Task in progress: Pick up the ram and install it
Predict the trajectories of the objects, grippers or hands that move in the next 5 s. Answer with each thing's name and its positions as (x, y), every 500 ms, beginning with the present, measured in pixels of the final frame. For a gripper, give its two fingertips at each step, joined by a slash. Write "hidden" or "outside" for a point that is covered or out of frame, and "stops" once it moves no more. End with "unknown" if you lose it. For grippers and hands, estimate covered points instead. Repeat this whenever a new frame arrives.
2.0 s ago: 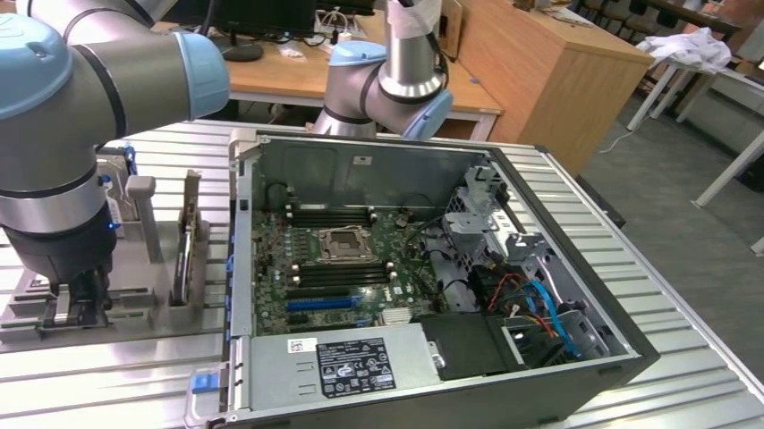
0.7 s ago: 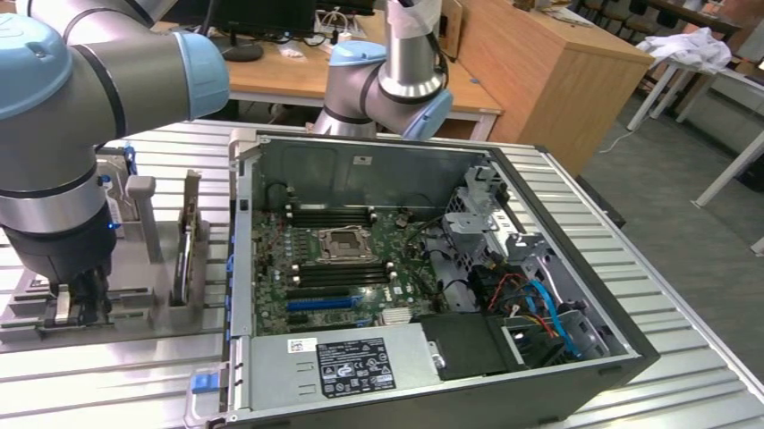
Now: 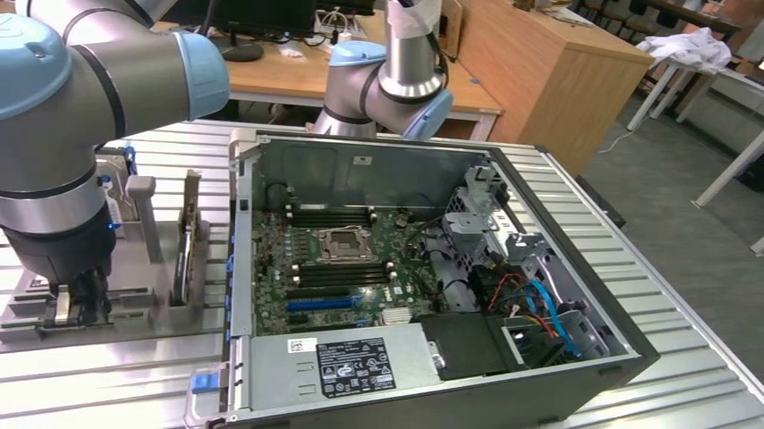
green RAM stick: (75, 324) (75, 324) (75, 324) (75, 324) (74, 323) (73, 321) (70, 315) (68, 309) (65, 303) (62, 293) (58, 281)
black robot gripper: (94, 322)/(95, 318) (94, 322)/(95, 318) (94, 322)/(95, 318) (94, 322)/(95, 318) (94, 321)/(95, 317) (92, 318)/(93, 315) (90, 312)/(92, 309) (88, 306)/(90, 303) (86, 300)/(88, 297) (83, 290)/(85, 287) (80, 279)/(81, 276)

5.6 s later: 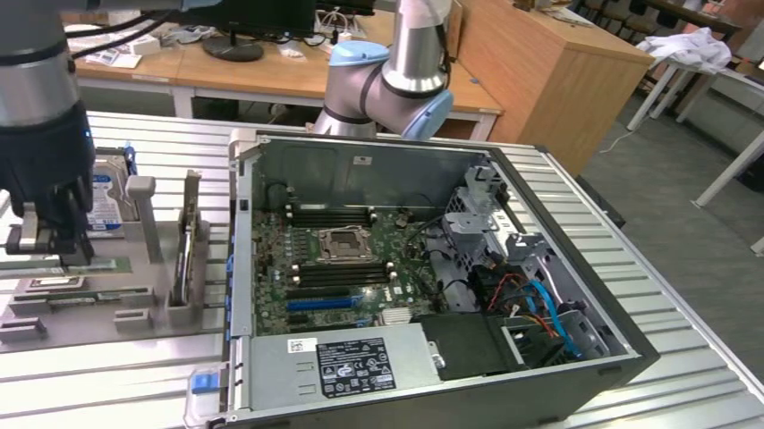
green RAM stick: (54, 268) (48, 252) (42, 236) (37, 220) (31, 204) (29, 197) (31, 196) (32, 196) (44, 196) (59, 196) (75, 197)
black robot gripper: (76, 266)/(78, 262) (71, 250)/(72, 246) (66, 234)/(67, 230) (60, 218)/(61, 213) (55, 202)/(56, 197) (54, 195)/(55, 190) (55, 193)/(56, 189) (57, 192)/(58, 188) (72, 192)/(73, 189) (90, 193)/(91, 189) (107, 194)/(109, 189)

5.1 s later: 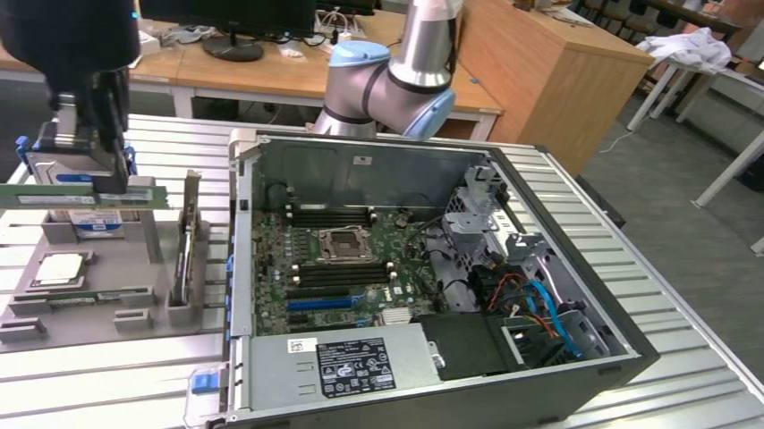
green RAM stick: (78, 197) (95, 197) (112, 198) (129, 198) (145, 199) (159, 199) (173, 199) (188, 199) (204, 200) (218, 201) (232, 201)
black robot gripper: (111, 194)/(112, 189) (127, 194)/(129, 191) (144, 194)/(145, 191) (159, 195)/(161, 191) (175, 195)/(176, 192) (189, 195)/(190, 192) (202, 196)/(203, 193) (217, 197)/(218, 193) (233, 197)/(234, 193) (247, 197)/(248, 194) (262, 198)/(262, 194)

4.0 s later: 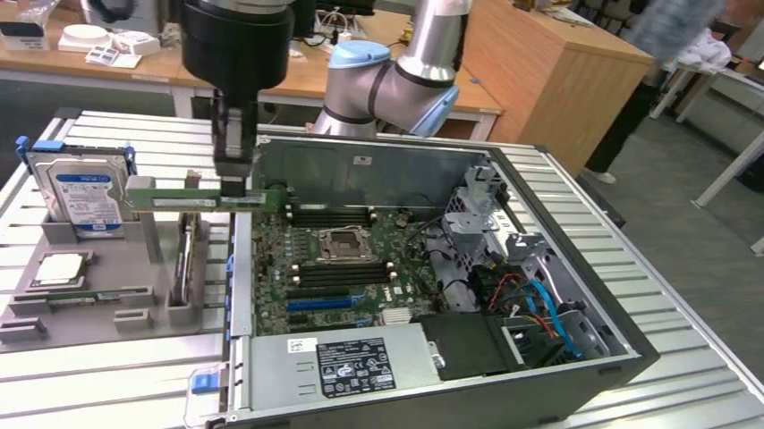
green RAM stick: (204, 200) (218, 201) (232, 201) (246, 202) (261, 202) (273, 203) (283, 203) (294, 203) (305, 203) (314, 203) (323, 203)
black robot gripper: (233, 197)/(234, 193) (247, 197)/(248, 194) (262, 198)/(262, 194) (276, 198)/(276, 195) (290, 199)/(290, 195) (302, 199)/(302, 196) (313, 200)/(313, 196) (324, 200)/(324, 196) (334, 200)/(334, 197) (345, 200)/(345, 197) (354, 200)/(354, 197)

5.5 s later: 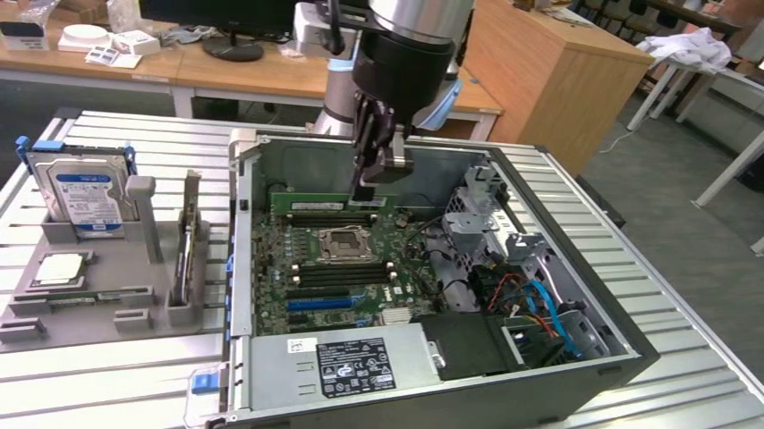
green RAM stick: (332, 204) (339, 204) (344, 204) (348, 204) (349, 204) (350, 204) (353, 204) (356, 204) stops
black robot gripper: (362, 200)/(362, 197) (368, 201)/(368, 197) (374, 201)/(374, 198) (377, 201)/(377, 198) (378, 201)/(378, 198) (379, 201)/(379, 198) (382, 201)/(382, 198) (384, 201)/(384, 198) stops

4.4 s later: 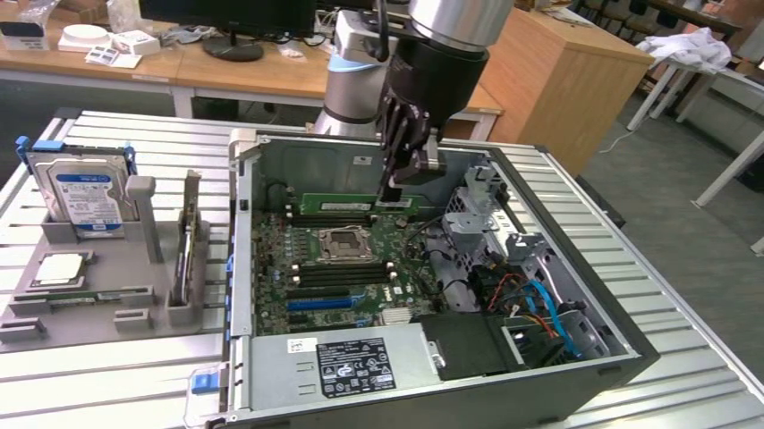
green RAM stick: (361, 205) (361, 202) (360, 199) (358, 194) (356, 188) (355, 184) (354, 185) stops
black robot gripper: (389, 201)/(389, 198) (389, 199)/(389, 196) (389, 197)/(389, 193) (386, 192)/(386, 188) (383, 186)/(383, 182) (381, 181)/(381, 178) (380, 182)/(380, 178) stops

